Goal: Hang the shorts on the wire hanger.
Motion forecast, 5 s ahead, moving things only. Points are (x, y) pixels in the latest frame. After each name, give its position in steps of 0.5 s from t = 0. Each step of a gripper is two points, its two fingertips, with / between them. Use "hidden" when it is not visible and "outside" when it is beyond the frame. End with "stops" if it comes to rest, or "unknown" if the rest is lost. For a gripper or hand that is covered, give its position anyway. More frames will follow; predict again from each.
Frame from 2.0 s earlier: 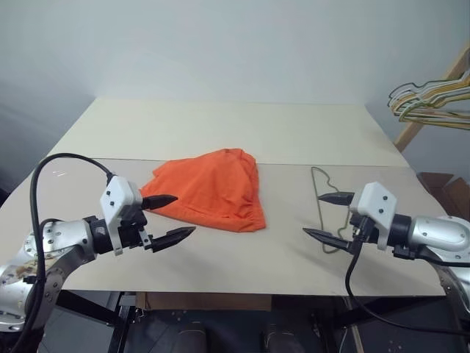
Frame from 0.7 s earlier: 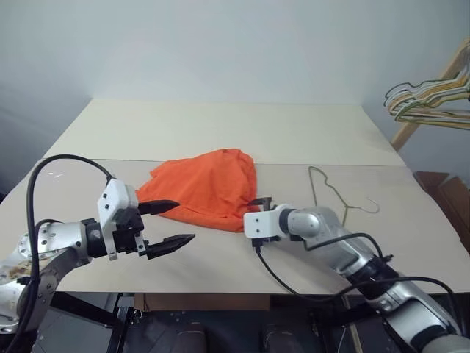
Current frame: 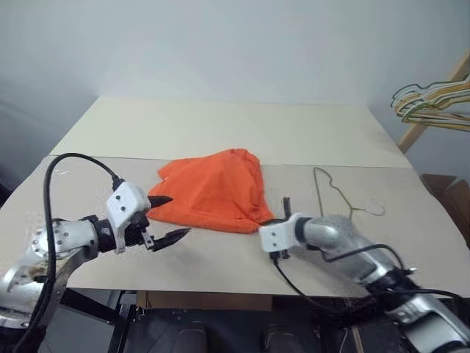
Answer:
orange shorts: (213, 193) (216, 201) (217, 203) (220, 217) (207, 65) (239, 120) (232, 161) (225, 201) (220, 235) stops
olive green wire hanger: (339, 209) (333, 207) (331, 206) (330, 206) (333, 203) (328, 201) (327, 202) (326, 204) (325, 205) (331, 207) (329, 207)
left gripper: (173, 199)/(191, 229) (169, 218)/(171, 242) (164, 228)/(164, 237) (159, 235)/(158, 240) (141, 12)/(141, 18) (170, 100)/(171, 105) (167, 174)/(168, 178) (164, 248)/(164, 252) (154, 302)/(163, 313) (180, 214)/(184, 255) (197, 195)/(207, 231)
right gripper: (261, 223)/(261, 227) (275, 222)/(275, 227) (280, 226)/(280, 233) (289, 230)/(289, 236) (272, 24)/(272, 30) (297, 132)/(296, 137) (296, 175)/(296, 182) (295, 218)/(297, 227) (296, 256)/(295, 271) (336, 196)/(320, 226) (337, 209)/(324, 225)

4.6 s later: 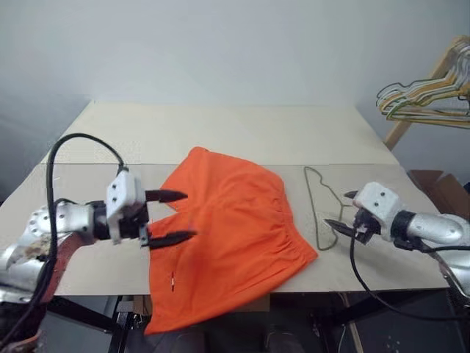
olive green wire hanger: (331, 207) (328, 207) (325, 195) (320, 138) (264, 153) (242, 167) (241, 169) (240, 175) (237, 186) (246, 190) (248, 191)
left gripper: (188, 196)/(198, 233) (199, 194)/(210, 231) (207, 191)/(218, 226) (200, 179)/(213, 212) (194, 170)/(208, 198) (198, 181)/(209, 199) (207, 197)/(211, 205) (205, 204)/(206, 208) (196, 206)/(197, 210) (203, 208)/(203, 213) (203, 207)/(204, 211)
right gripper: (344, 194)/(324, 219) (335, 213)/(324, 226) (330, 221)/(326, 225) (340, 188)/(337, 192) (302, 161)/(302, 164) (285, 162)/(285, 166) (285, 164)/(285, 167) (287, 165)/(287, 180) (287, 169)/(287, 203) (281, 185)/(279, 210) (282, 203)/(281, 208)

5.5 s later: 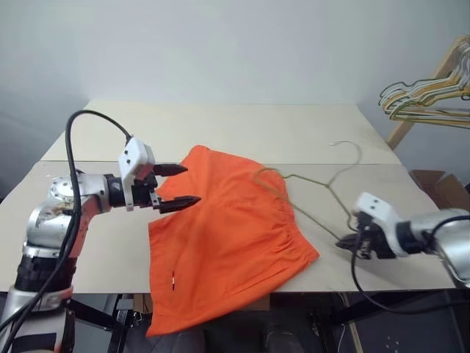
orange shorts: (220, 238) (218, 239) (217, 241) (212, 243) (209, 244) (206, 244) (205, 244) (213, 237) (226, 228) (221, 225) (215, 238)
olive green wire hanger: (316, 195) (338, 214) (338, 228) (329, 237) (317, 235) (305, 233) (292, 227) (281, 203) (293, 175) (266, 156) (246, 175)
left gripper: (188, 169)/(201, 199) (195, 179)/(207, 209) (197, 183)/(208, 215) (199, 185)/(208, 218) (198, 185)/(207, 219) (197, 186)/(206, 221) (197, 188)/(205, 222) (198, 192)/(205, 227) (197, 185)/(203, 221) (192, 155)/(198, 192) (206, 166)/(202, 200)
right gripper: (338, 241)/(336, 245) (355, 263)/(353, 267) (358, 281)/(356, 284) (353, 288)/(351, 293) (343, 285)/(341, 289) (333, 281)/(331, 285) (319, 270)/(317, 274) (299, 235)/(298, 240) (311, 212)/(308, 216) (302, 188)/(300, 192) (290, 193)/(288, 198)

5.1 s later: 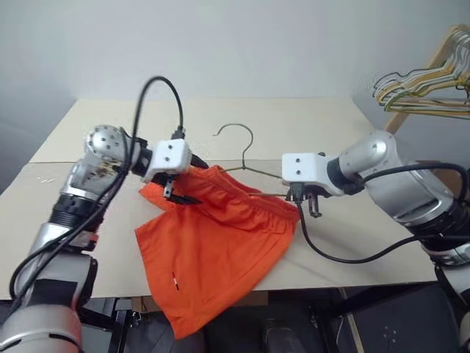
orange shorts: (214, 240) (212, 240) (210, 240) (209, 239) (209, 237) (217, 240) (227, 242) (235, 242) stops
olive green wire hanger: (242, 179) (242, 178) (243, 177) (243, 169) (241, 165) (236, 173) (230, 184) (228, 195) (231, 204) stops
left gripper: (209, 168)/(203, 202) (208, 177)/(205, 199) (207, 186)/(207, 193) (205, 186)/(206, 189) (202, 185)/(204, 188) (198, 192)/(200, 195) (192, 199)/(194, 203) (188, 205)/(189, 209) (189, 211)/(191, 214) (193, 212)/(194, 215) (194, 209)/(195, 213)
right gripper: (287, 194)/(286, 199) (291, 193)/(289, 203) (297, 190)/(294, 209) (318, 192)/(305, 212) (305, 215)/(288, 225) (297, 216)/(288, 220) (303, 212)/(301, 215) (310, 209)/(309, 212) (309, 206)/(305, 213) (308, 188)/(298, 208) (283, 175)/(273, 200)

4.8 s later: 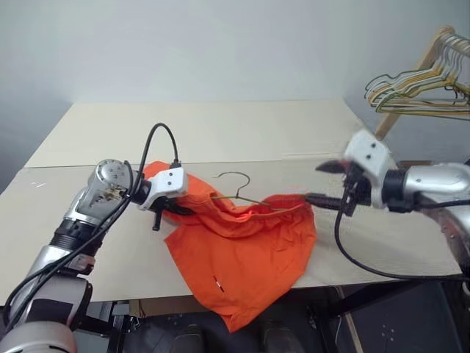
orange shorts: (236, 242) (233, 243) (234, 243) (234, 243) (235, 243) (237, 242) (242, 240) (248, 239) (253, 231) (248, 229) (247, 228)
olive green wire hanger: (235, 204) (234, 202) (235, 200) (250, 201) (255, 200) (262, 202) (267, 204) (264, 192) (261, 179) (255, 175) (254, 174)
left gripper: (194, 210)/(195, 214) (193, 207)/(195, 211) (192, 207)/(193, 210) (180, 189)/(177, 219) (170, 195)/(174, 211) (168, 196)/(169, 200) (164, 196)/(166, 199) (171, 182)/(175, 205) (203, 160)/(201, 196) (205, 166)/(212, 194) (212, 180)/(216, 188)
right gripper: (316, 168)/(304, 197) (235, 184)/(226, 204) (228, 190)/(226, 194) (236, 196)/(234, 200) (241, 193)/(240, 197) (249, 193)/(248, 198) (258, 197)/(256, 201) (256, 187)/(254, 191) (257, 171)/(255, 174) (251, 167)/(249, 171) (253, 160)/(248, 173)

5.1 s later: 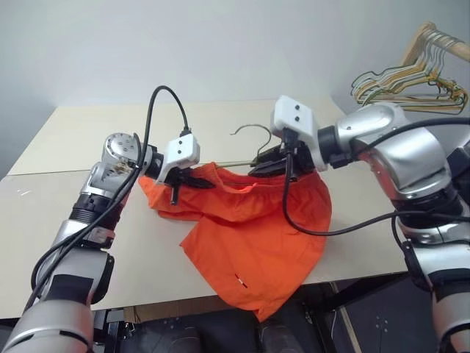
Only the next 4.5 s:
orange shorts: (247, 228) (244, 231) (244, 232) (247, 235) (263, 238) (321, 217) (385, 193) (398, 197) (397, 203) (394, 204)
olive green wire hanger: (254, 174) (246, 178) (245, 181) (249, 185) (283, 195) (390, 174) hidden hidden hidden hidden
left gripper: (214, 184)/(216, 187) (205, 192)/(207, 195) (204, 194)/(205, 197) (205, 189)/(206, 197) (210, 155)/(212, 181) (223, 106)/(238, 128) (227, 112)/(244, 136) (228, 118)/(245, 143) (227, 119)/(244, 145) (218, 125)/(238, 149)
right gripper: (253, 159)/(248, 174) (291, 167)/(283, 193) (295, 187)/(289, 205) (284, 205)/(282, 209) (310, 228)/(308, 232) (378, 217)/(377, 222) (431, 181)/(429, 186) outside outside (419, 70)/(459, 66)

